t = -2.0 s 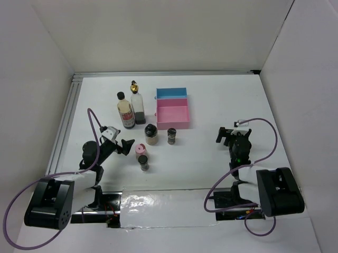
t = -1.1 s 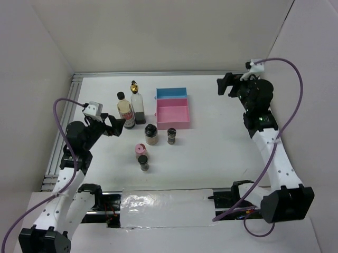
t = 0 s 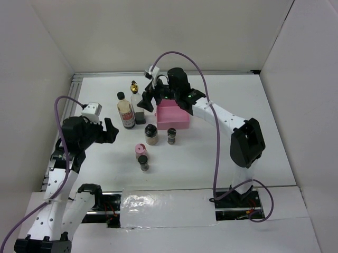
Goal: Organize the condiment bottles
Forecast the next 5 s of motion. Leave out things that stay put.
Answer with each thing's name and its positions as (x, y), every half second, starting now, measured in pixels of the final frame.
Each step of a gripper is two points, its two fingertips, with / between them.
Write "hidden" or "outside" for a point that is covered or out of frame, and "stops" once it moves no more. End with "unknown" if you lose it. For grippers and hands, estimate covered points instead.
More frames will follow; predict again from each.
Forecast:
clear bottle with gold spout: (138, 105) (138, 105) (138, 104) (138, 102) (138, 96) (147, 77) (171, 71) (177, 76) (179, 78) hidden hidden
robot's right gripper: (137, 104)/(145, 90) (130, 96)/(137, 83) (131, 92)/(134, 87) (130, 92)/(133, 87) (131, 84)/(135, 81) (140, 61)/(146, 58) (170, 51)/(177, 49) (179, 58)/(186, 59) (183, 60)/(189, 61) (182, 64)/(188, 65) (185, 69)/(190, 72)

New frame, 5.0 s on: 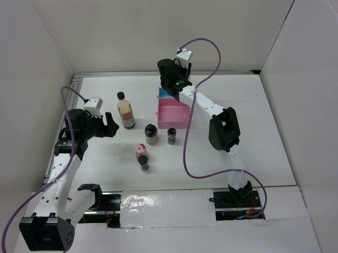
yellowish bottle with red label: (126, 112) (126, 112) (126, 112) (126, 112) (126, 112) (126, 112) (126, 111) (126, 111) (126, 111) (131, 102) (139, 88)
robot's left gripper: (104, 124)/(118, 125) (104, 124)/(119, 125) (104, 123)/(120, 125) (111, 124)/(125, 129) (118, 117)/(130, 127) (118, 109)/(129, 119) (119, 97)/(130, 109) (122, 96)/(128, 102) (124, 96)/(128, 101) (123, 92)/(128, 96) (135, 71)/(139, 76)
robot's right gripper: (184, 69)/(190, 72) (184, 69)/(190, 72) (177, 68)/(192, 73) (174, 71)/(192, 74) (169, 79)/(188, 75) (161, 91)/(179, 81) (161, 93)/(178, 83) (164, 94)/(181, 84) (168, 94)/(186, 86) (185, 95)/(203, 92) (198, 96)/(216, 97)

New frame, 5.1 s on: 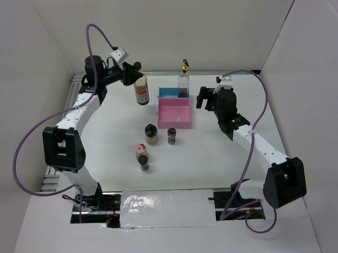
yellowish bottle with red label: (140, 86) (159, 76) (166, 80) (167, 80) (168, 82) (168, 86) stops
robot's left gripper: (139, 69)/(143, 74) (157, 59)/(161, 64) (167, 63)/(170, 67) (168, 63)/(171, 68) (168, 67)/(171, 71) (169, 72)/(172, 76) (167, 69)/(174, 78) (160, 68)/(168, 81) (125, 95)/(137, 104) (102, 122)/(118, 125) (97, 125)/(113, 127)
robot's right gripper: (198, 97)/(216, 97) (201, 101)/(218, 101) (202, 101)/(219, 102) (203, 103)/(220, 104) (204, 102)/(221, 104) (204, 102)/(221, 104) (203, 103)/(220, 104) (194, 111)/(211, 107) (164, 122)/(178, 112) (145, 145)/(156, 133) (139, 128)/(153, 117)

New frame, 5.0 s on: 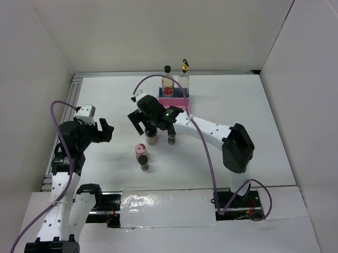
wide beige jar with black lid: (151, 134) (151, 134) (152, 134) (153, 104) (169, 92) (168, 103) (168, 105) stops
robot's right gripper: (139, 128)/(153, 117) (144, 134)/(158, 124) (146, 135)/(156, 128) (146, 105)/(159, 99) (164, 92)/(176, 90) (161, 101)/(173, 98) (162, 103)/(174, 100) (162, 105)/(174, 102) (158, 107)/(174, 103) (139, 127)/(154, 115) (132, 152)/(145, 140)

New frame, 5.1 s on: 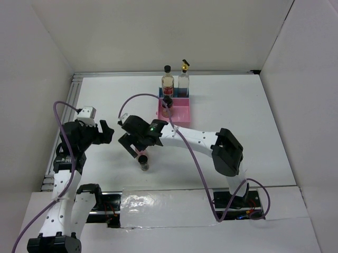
jar with pink lid: (142, 152) (144, 147) (157, 113) (167, 109) (167, 112) (166, 114) (166, 114) hidden hidden hidden hidden
small dark-labelled spice shaker: hidden hidden (172, 136) (172, 136) (172, 136) (172, 136) (172, 136) (172, 136) (172, 136) (171, 133) (171, 113)
robot's right gripper: (133, 153)/(145, 140) (136, 151)/(143, 144) (147, 113)/(157, 109) (162, 103)/(172, 100) (163, 107)/(173, 104) (163, 111)/(172, 109) (158, 114)/(175, 110) (158, 119)/(175, 114) (165, 134)/(180, 130) (167, 134)/(175, 131) (170, 107)/(179, 105)

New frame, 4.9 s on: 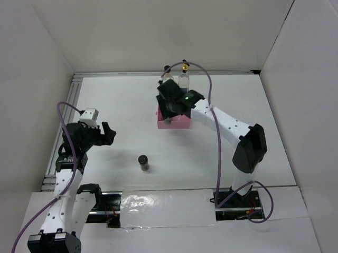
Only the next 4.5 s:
small dark-labelled spice shaker: (167, 116) (183, 103) (181, 105) stops
robot's right gripper: (165, 115)/(173, 112) (178, 99)/(186, 97) (178, 102)/(186, 101) (177, 103)/(184, 102) (174, 104)/(186, 102) (172, 102)/(186, 100) (172, 96)/(190, 93) (142, 143)/(154, 128) (137, 168)/(146, 152) (140, 164)/(145, 156)

